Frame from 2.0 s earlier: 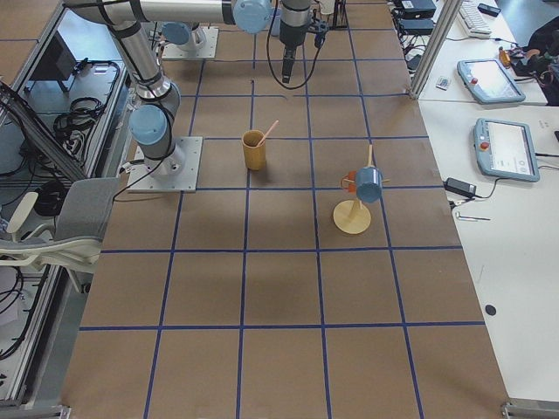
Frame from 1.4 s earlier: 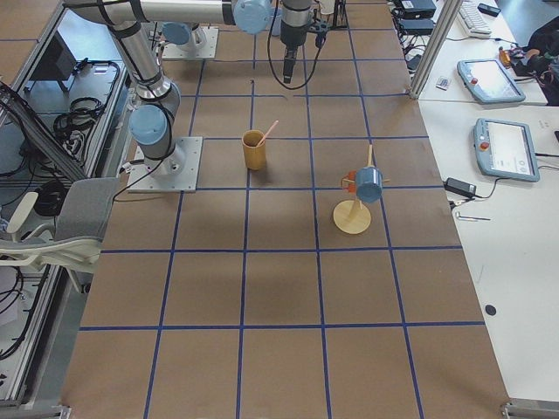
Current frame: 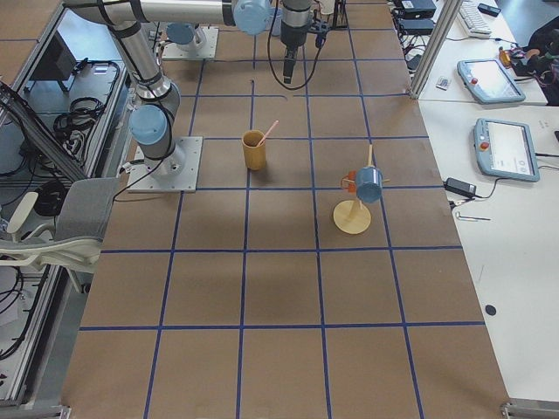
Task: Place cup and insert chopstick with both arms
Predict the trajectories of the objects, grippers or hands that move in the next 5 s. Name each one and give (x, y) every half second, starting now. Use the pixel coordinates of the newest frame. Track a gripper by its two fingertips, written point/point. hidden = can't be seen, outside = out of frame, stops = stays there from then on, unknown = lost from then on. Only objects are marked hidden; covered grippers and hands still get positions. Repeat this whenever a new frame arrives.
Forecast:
robot's left gripper: outside outside/(289, 1) (279, 4)/(279, 14) (274, 10)/(274, 20) (271, 12)/(271, 21) (271, 18)/(271, 22) (273, 20)/(273, 20) (282, 24)/(282, 24) (287, 42)/(287, 42) (307, 59)/(307, 59) (309, 74)/(310, 74)
robot's right gripper: (291, 65)/(287, 82) (291, 66)/(287, 84) (291, 67)/(287, 84) (290, 68)/(286, 86) (289, 71)/(285, 88) (293, 81)/(290, 98) (288, 105)/(286, 124) (276, 115)/(274, 133) (272, 118)/(269, 132) (272, 121)/(270, 131) (270, 124)/(269, 132)

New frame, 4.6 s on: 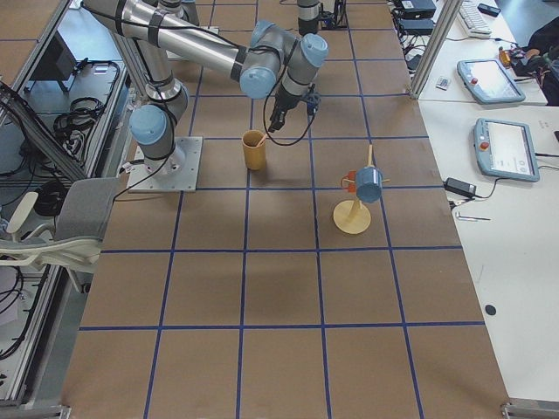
pink chopstick: (263, 141) (262, 141) (263, 140) (268, 135) (275, 127) (284, 116) (293, 105) (307, 85) (321, 62) (316, 61) (311, 60)
robot's left gripper: (308, 62)/(309, 62) (309, 74)/(309, 75) (306, 77)/(306, 78) (304, 80)/(304, 80) (305, 70)/(307, 77) (314, 20)/(314, 30) outside outside outside outside outside
robot's right gripper: (272, 121)/(270, 131) (269, 125)/(268, 131) (271, 126)/(270, 128) (276, 119)/(276, 121) (286, 109)/(286, 111) (295, 98)/(295, 99) (298, 88)/(297, 89) (315, 69)/(315, 70) (321, 43)/(321, 44) (315, 35)/(315, 36) (311, 40)/(311, 41)

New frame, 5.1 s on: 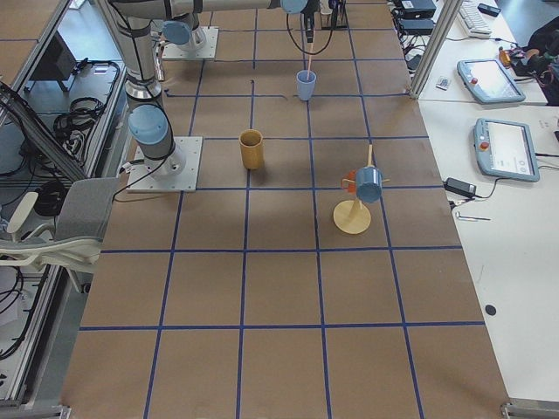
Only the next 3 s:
pink chopstick: (309, 59) (309, 66) (308, 73) (307, 79) stops
robot's right gripper: (310, 42)/(310, 43) (310, 35)/(309, 48) (317, 41)/(315, 56) (316, 65)/(312, 80) (303, 62)/(298, 77) (286, 55)/(287, 71) (285, 56)/(287, 72)

